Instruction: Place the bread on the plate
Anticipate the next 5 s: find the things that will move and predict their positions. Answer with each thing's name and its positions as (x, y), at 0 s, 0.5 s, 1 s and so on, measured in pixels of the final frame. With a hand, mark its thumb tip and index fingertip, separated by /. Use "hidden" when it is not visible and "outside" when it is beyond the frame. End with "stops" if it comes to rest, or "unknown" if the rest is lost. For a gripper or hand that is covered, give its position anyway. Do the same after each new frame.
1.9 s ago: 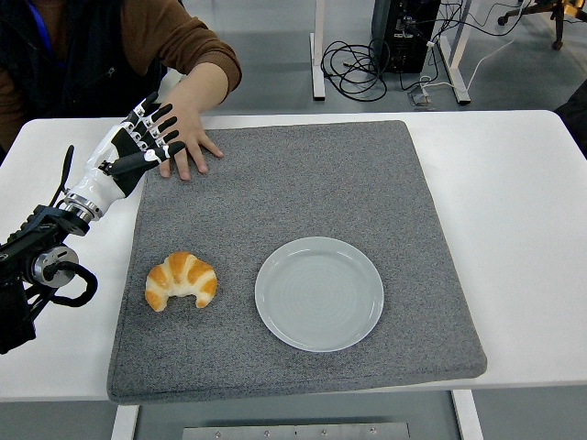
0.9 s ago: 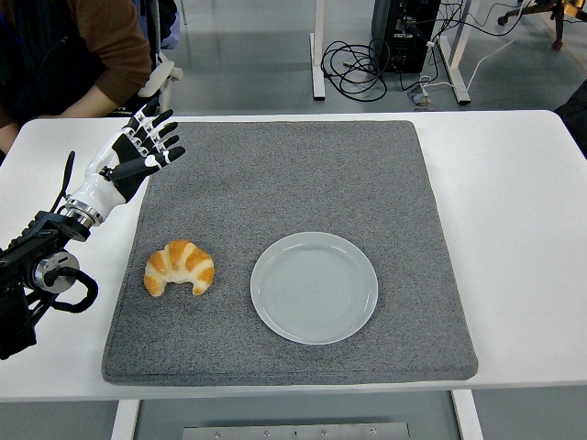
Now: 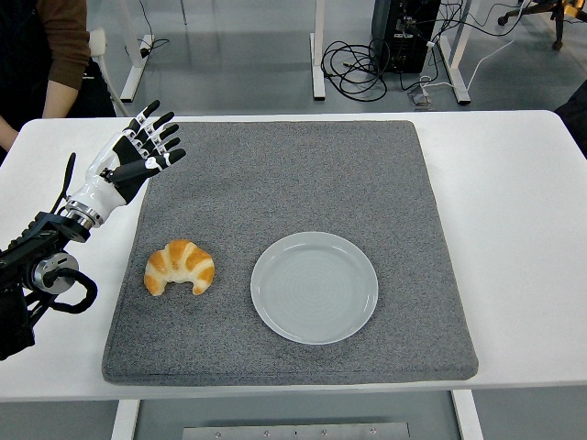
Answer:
croissant bread: (179, 266) (179, 266) (179, 266) (179, 266) (179, 266) (179, 266) (179, 267) (180, 260) (181, 255) (181, 253) (182, 242)
black and white robot hand: (184, 152)/(158, 103) (196, 125)/(180, 54) (206, 187)/(226, 105) (182, 255)/(231, 182) (180, 278)/(224, 205) (179, 289)/(222, 218) (178, 290)/(216, 220) (190, 280)/(215, 233) (191, 274)/(213, 238) (190, 272)/(212, 241) (189, 260)/(214, 231)

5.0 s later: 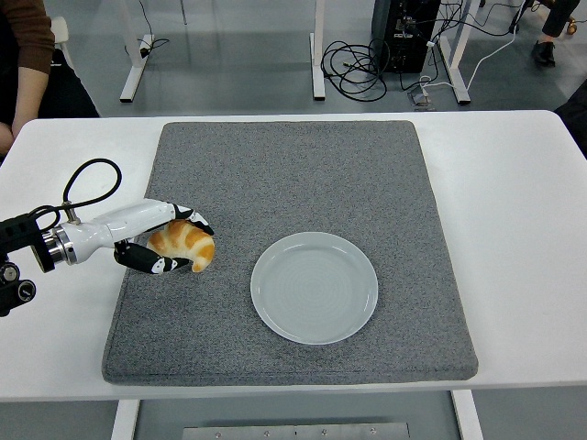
croissant bread: (181, 244) (200, 208) (207, 172) (216, 138) (268, 182) (296, 219) (314, 253) (317, 276) (313, 283) stops
black and white robot hand: (188, 261)/(213, 233) (206, 226)/(233, 199) (211, 191)/(242, 165) (221, 158)/(254, 131) (271, 202)/(306, 179) (297, 235)/(333, 217) (315, 267)/(351, 252) (319, 289)/(353, 273) (316, 296)/(348, 280) stops

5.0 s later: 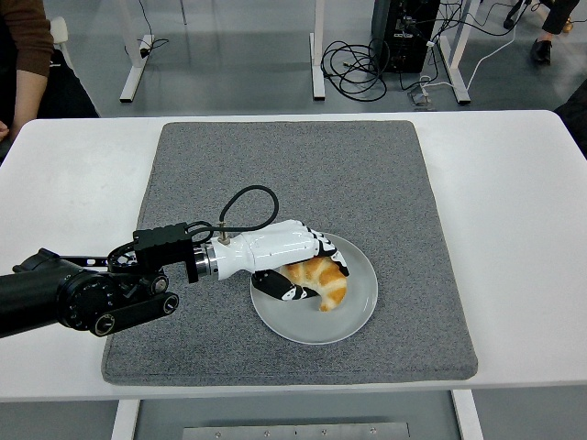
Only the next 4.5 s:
black and white robot hand: (317, 294)/(348, 275) (317, 292)/(348, 270) (317, 295)/(353, 264) (314, 295)/(355, 255) (309, 288)/(352, 227) (302, 273)/(337, 193) (295, 220)/(305, 133) (250, 145)/(234, 61) (211, 129)/(193, 58) (195, 141)/(183, 85)

